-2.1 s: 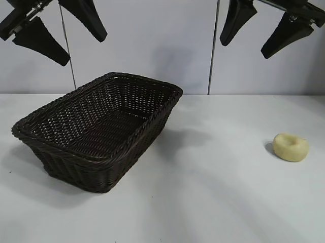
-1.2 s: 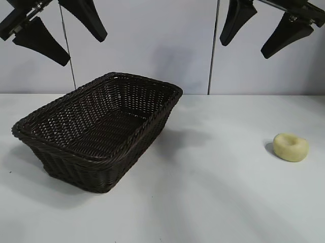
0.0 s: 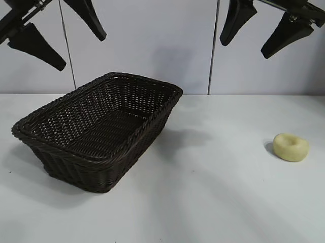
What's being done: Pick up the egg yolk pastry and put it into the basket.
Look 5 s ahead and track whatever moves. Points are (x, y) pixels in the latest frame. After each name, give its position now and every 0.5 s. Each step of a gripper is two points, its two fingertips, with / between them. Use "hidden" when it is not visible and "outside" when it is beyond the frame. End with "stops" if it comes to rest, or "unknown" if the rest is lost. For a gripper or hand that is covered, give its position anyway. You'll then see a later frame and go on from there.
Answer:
dark wicker basket: (97, 130) (97, 130) (97, 130) (97, 130) (97, 130) (98, 130) (103, 129) (108, 128) (107, 126) (119, 124) (133, 114)
left gripper: (63, 68)/(104, 38) (38, 72)/(87, 46) (27, 110)/(84, 82) (33, 134)/(81, 101) (39, 158)/(79, 120) (51, 175)/(87, 140) (63, 167)/(78, 150) (62, 157)/(66, 148) (41, 147)/(46, 139) (42, 141)/(49, 135) (54, 120)/(62, 116)

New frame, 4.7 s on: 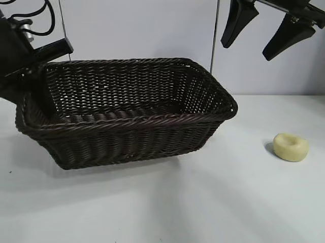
dark wicker basket: (125, 111) (138, 117) (143, 134) (144, 134) (144, 137) stops
left gripper: (44, 121)/(52, 116) (62, 120)/(70, 116) (69, 133)/(78, 129) (71, 136)/(82, 132) (59, 135)/(90, 130) (48, 116)/(87, 109) (45, 79)/(84, 66) (64, 55)/(101, 30) (77, 76)/(114, 48) (79, 87)/(116, 60) (78, 87)/(115, 60)
right gripper: (224, 46)/(266, 58) (224, 46)/(266, 58) (224, 46)/(266, 58) (224, 46)/(266, 58) (224, 46)/(266, 58) (224, 46)/(266, 58) (224, 46)/(266, 58) (224, 46)/(266, 58) (224, 46)/(266, 58) (225, 46)/(266, 59) (261, 52)/(302, 64)

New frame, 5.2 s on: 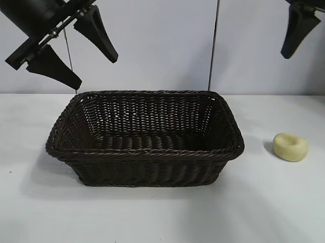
pale yellow egg yolk pastry: (290, 147) (290, 147) (290, 147) (291, 148) (292, 147) (283, 112) (250, 85) (208, 75) (176, 90) (174, 122) (172, 146)
right gripper: (285, 56)/(324, 68) (300, 70)/(324, 82) (284, 115)/(324, 124) (286, 131)/(315, 137) (289, 143)/(305, 144) (281, 108)/(293, 107) (248, 81)/(260, 79) (205, 72)/(217, 69) (173, 88)/(184, 84) (168, 109)/(185, 105) (164, 87)/(200, 91)

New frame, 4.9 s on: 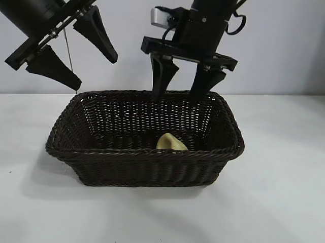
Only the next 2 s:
right gripper: (156, 101)/(193, 103) (186, 45)/(223, 53) (198, 59)/(235, 67) (210, 73)/(247, 80) (213, 78)/(250, 84)

